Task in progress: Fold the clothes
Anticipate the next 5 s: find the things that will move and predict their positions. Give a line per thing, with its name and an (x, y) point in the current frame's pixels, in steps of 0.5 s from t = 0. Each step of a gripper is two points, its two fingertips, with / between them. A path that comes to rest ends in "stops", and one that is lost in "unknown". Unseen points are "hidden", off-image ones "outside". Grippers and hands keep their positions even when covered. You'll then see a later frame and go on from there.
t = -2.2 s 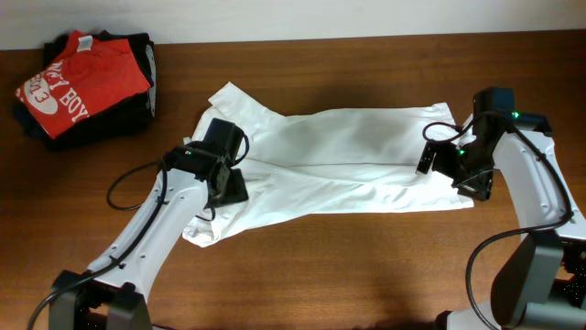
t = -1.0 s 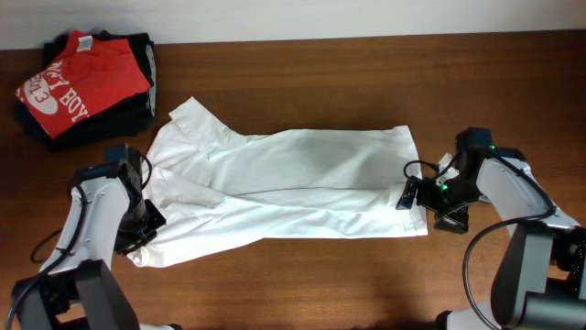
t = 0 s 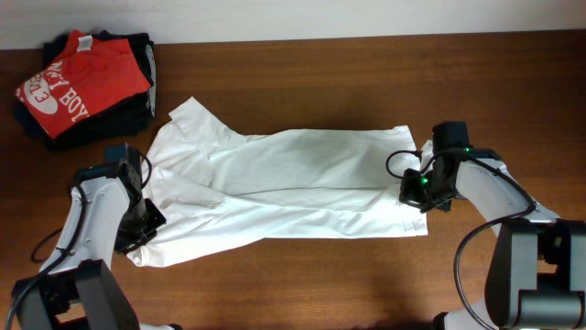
white T-shirt: (271, 189) (272, 187) (271, 192) (268, 203) stops
robot's left gripper: (139, 249)/(143, 247) (136, 230)/(142, 226) (205, 230)/(205, 230) (176, 273)/(176, 273) (182, 170)/(212, 154) (207, 169)/(208, 168) (203, 165)/(203, 165) (190, 171)/(215, 159) (202, 173)/(209, 170) (170, 191)/(181, 187) (198, 175)/(223, 166)
robot's right gripper: (405, 201)/(405, 201) (406, 163)/(448, 174) (394, 217)/(396, 218) (411, 252)/(411, 252) (406, 184)/(451, 198) (392, 188)/(437, 197) (378, 129)/(419, 133) (385, 144)/(404, 145) (389, 145)/(400, 146) (389, 145)/(401, 146) (409, 145)/(421, 147)

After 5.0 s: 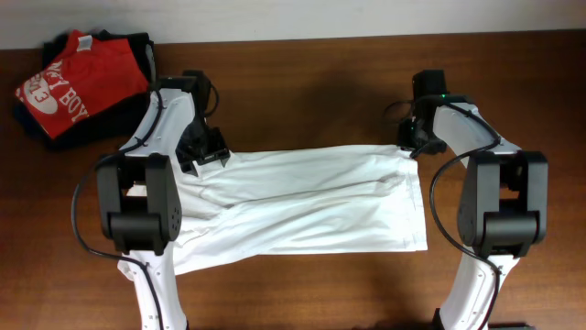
white T-shirt: (267, 204) (267, 204) (266, 204) (266, 203) (266, 206) (257, 225) (256, 231) stops
robot's left gripper: (198, 175)/(223, 166) (209, 173)/(213, 171) (210, 173)/(211, 173) (205, 165)/(205, 165) (187, 174)/(187, 174) (166, 227)/(166, 227) (162, 267)/(173, 264) (177, 242)/(195, 235) (162, 261)/(176, 252) (161, 263)/(175, 254) (151, 257)/(162, 250)
robot's right gripper: (409, 145)/(421, 147) (405, 145)/(421, 147) (392, 142)/(412, 145) (405, 140)/(405, 140) (421, 145)/(421, 145) (428, 181)/(428, 181) (400, 192)/(440, 206) (341, 240)/(377, 234) (351, 249)/(365, 248) (385, 219)/(385, 219) (371, 224)/(415, 225)

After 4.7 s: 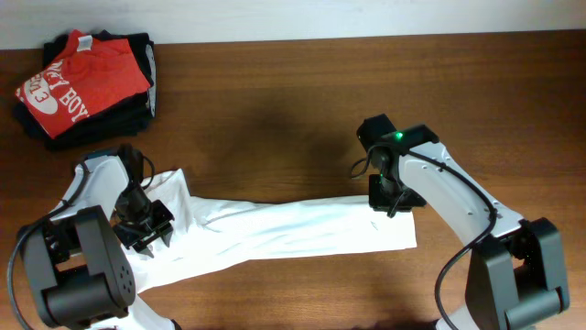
white T-shirt: (254, 231) (254, 232) (254, 233) (254, 235) (253, 237) (249, 240) (247, 239) (247, 241) (247, 243) (247, 246) (240, 247)
robot's left gripper: (154, 258)/(168, 249) (156, 234)/(168, 227) (180, 252)/(185, 249) (137, 235)/(162, 216) (176, 224)/(187, 219) (132, 240)/(151, 229) (144, 207)/(176, 186) (157, 208)/(158, 208) (150, 211)/(169, 199) (146, 232)/(147, 232) (124, 252)/(165, 225)
robot's right gripper: (397, 209)/(398, 209) (368, 212)/(410, 214) (374, 230)/(375, 230) (366, 214)/(404, 217) (365, 212)/(405, 216) (364, 211)/(404, 214) (362, 212)/(404, 216) (363, 214)/(405, 218) (362, 212)/(404, 216) (360, 212)/(401, 216) (370, 217)/(404, 226)

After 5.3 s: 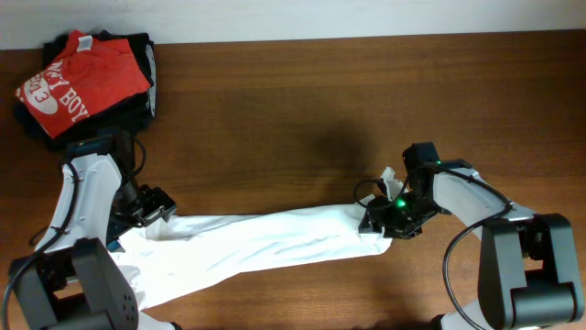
white T-shirt: (236, 247) (259, 238) (257, 238) (258, 238) (257, 237) (259, 237) (248, 230) (234, 219) (235, 221) (241, 227) (247, 234)
robot's left gripper: (125, 252)/(166, 224) (125, 250)/(166, 222) (128, 251)/(168, 223) (128, 251)/(168, 224) (128, 251)/(168, 224) (152, 259)/(187, 230) (203, 258)/(203, 258) (186, 191)/(186, 191) (239, 226)/(261, 223) (271, 269)/(271, 269) (215, 256)/(230, 253)
robot's right gripper: (360, 232)/(378, 235) (428, 197)/(429, 197) (317, 218)/(318, 218) (328, 199)/(328, 199) (297, 215)/(305, 213) (386, 146)/(433, 152) (391, 147)/(437, 153) (388, 151)/(434, 157) (382, 154)/(427, 159) stops

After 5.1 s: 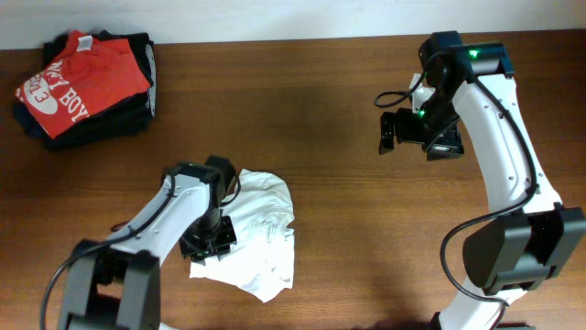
white T-shirt: (249, 236) (249, 237) (248, 237) (238, 223) (176, 149) (115, 75) (96, 75) (87, 93) stops
robot's left gripper: (205, 265)/(217, 262) (269, 246)/(292, 246) (186, 203)/(232, 191) (211, 234)/(239, 222) (180, 135)/(181, 135) (78, 49)/(80, 48) (24, 46)/(57, 27) (43, 50)/(75, 34) (45, 12)/outside (93, 222)/(154, 201) (127, 209)/(182, 205)

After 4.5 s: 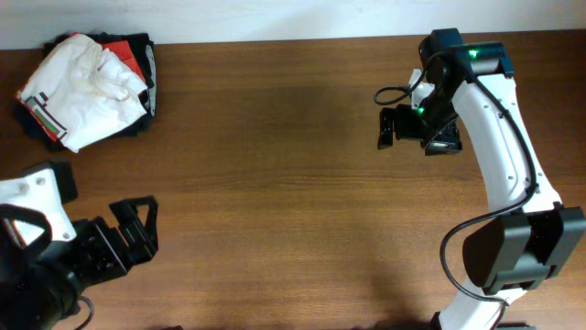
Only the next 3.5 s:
robot's left gripper: (93, 222)/(154, 201) (127, 209)/(182, 205) (155, 203)/(206, 210) (148, 211)/(196, 208) stops
robot's right gripper: (380, 147)/(425, 152) (380, 146)/(425, 152) (380, 147)/(425, 152) (380, 147)/(425, 152) (414, 138)/(469, 141) (415, 203)/(465, 195) (398, 204)/(443, 197) (398, 204)/(443, 197)

